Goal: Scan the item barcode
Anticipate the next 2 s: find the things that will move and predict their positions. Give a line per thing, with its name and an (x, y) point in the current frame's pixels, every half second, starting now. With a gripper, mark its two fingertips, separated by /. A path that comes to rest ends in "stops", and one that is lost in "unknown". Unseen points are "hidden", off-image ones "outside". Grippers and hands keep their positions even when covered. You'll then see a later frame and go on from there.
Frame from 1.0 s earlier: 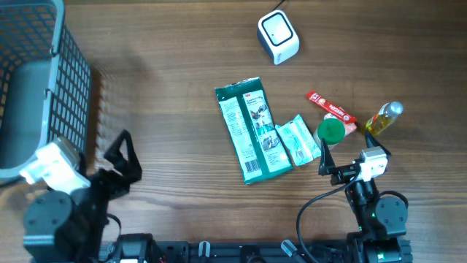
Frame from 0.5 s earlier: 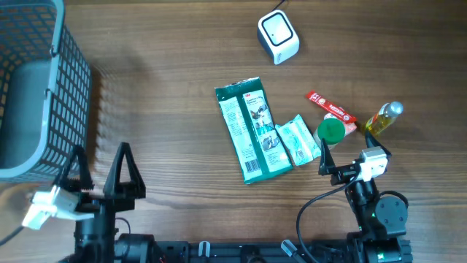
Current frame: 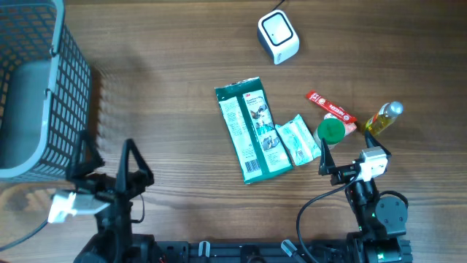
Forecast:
robot's left gripper: (85, 130)/(124, 138) (114, 132)/(147, 128) (127, 139)/(165, 139) stops

